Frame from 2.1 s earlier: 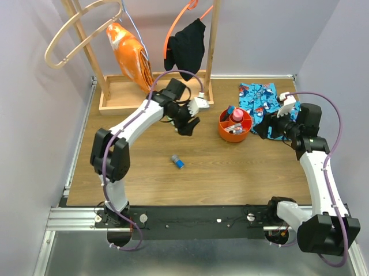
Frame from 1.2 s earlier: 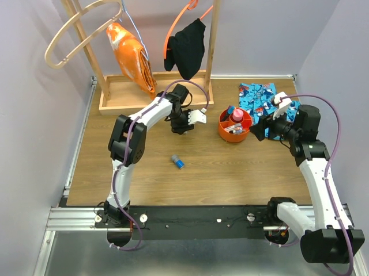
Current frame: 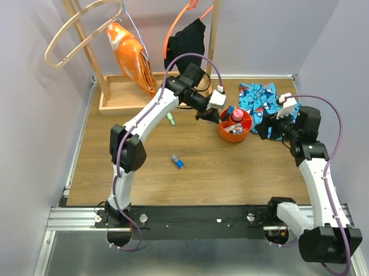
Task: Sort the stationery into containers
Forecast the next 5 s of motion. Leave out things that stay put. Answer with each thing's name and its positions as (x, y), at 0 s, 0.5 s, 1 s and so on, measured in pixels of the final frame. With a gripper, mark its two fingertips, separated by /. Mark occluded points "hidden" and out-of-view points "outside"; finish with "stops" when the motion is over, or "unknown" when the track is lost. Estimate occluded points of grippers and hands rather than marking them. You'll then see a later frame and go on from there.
small white eraser stick: hidden (251, 116) (256, 115) (247, 123) (246, 128) stops
robot's left gripper: (220, 122)/(220, 122) (253, 118)/(253, 118) (258, 114)/(258, 114) (254, 115)/(254, 117) (254, 111)/(254, 120) (212, 90)/(211, 102) (179, 111)/(172, 120) (174, 117)/(167, 122) (174, 119)/(169, 123) (176, 127)/(174, 129) (217, 112)/(215, 116)
robot's right gripper: (256, 126)/(269, 121) (259, 126)/(273, 122) (260, 128)/(274, 125) stops

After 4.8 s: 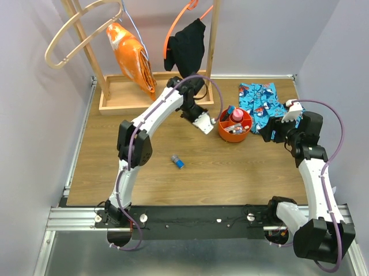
green highlighter: hidden (246, 106) (259, 110) (248, 120) (247, 121) hidden (248, 123) stops
robot's left gripper: (199, 121)/(196, 124) (243, 105)/(242, 109) (258, 108)/(257, 112) (251, 115)/(251, 118) (252, 115)/(252, 119) (250, 113)/(250, 124) (244, 89)/(245, 107) (188, 140)/(184, 154) (185, 161)/(177, 169) (183, 163)/(178, 169) (196, 155)/(193, 158)
robot's right gripper: (260, 130)/(274, 128) (261, 129)/(275, 128) (263, 128)/(277, 128) (263, 129)/(277, 128) (263, 131)/(277, 131) (263, 131)/(276, 131) (260, 124)/(270, 124) (257, 118)/(266, 117) (258, 121)/(267, 119) stops

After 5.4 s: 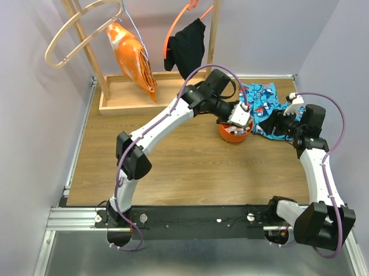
robot's left gripper: (244, 121)/(242, 126) (267, 103)/(267, 108) (259, 101)/(260, 106) (256, 103)/(257, 108) (254, 101)/(255, 107) (253, 98)/(256, 109) (247, 88)/(252, 100) (215, 90)/(221, 105) (197, 110)/(202, 129) (194, 114)/(199, 133) (194, 116)/(198, 134)
robot's right gripper: (260, 123)/(270, 122) (261, 125)/(271, 124) (262, 127)/(272, 126) (262, 128)/(272, 128) (262, 129)/(271, 129) (262, 128)/(272, 129) (267, 116)/(276, 118) (261, 100)/(269, 101) (245, 99)/(250, 94) (248, 104)/(251, 97) (248, 110)/(250, 102)

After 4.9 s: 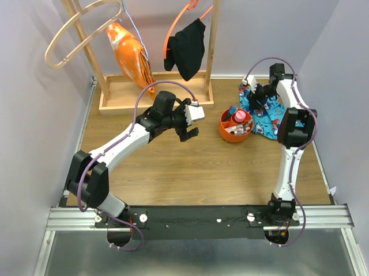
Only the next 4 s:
robot's left gripper: (194, 116)/(198, 134) (194, 117)/(198, 135) (194, 116)/(198, 135) (196, 114)/(201, 132) (197, 115)/(202, 133) (200, 112)/(205, 130) (200, 113)/(205, 131) (199, 108)/(204, 126) (165, 101)/(181, 113)
robot's right gripper: (248, 109)/(250, 101) (247, 111)/(248, 106) (250, 107)/(251, 103) (245, 110)/(247, 108) (241, 104)/(243, 103) (239, 109)/(242, 108) (239, 110)/(243, 109) (246, 101)/(255, 98) (265, 114)/(284, 117)

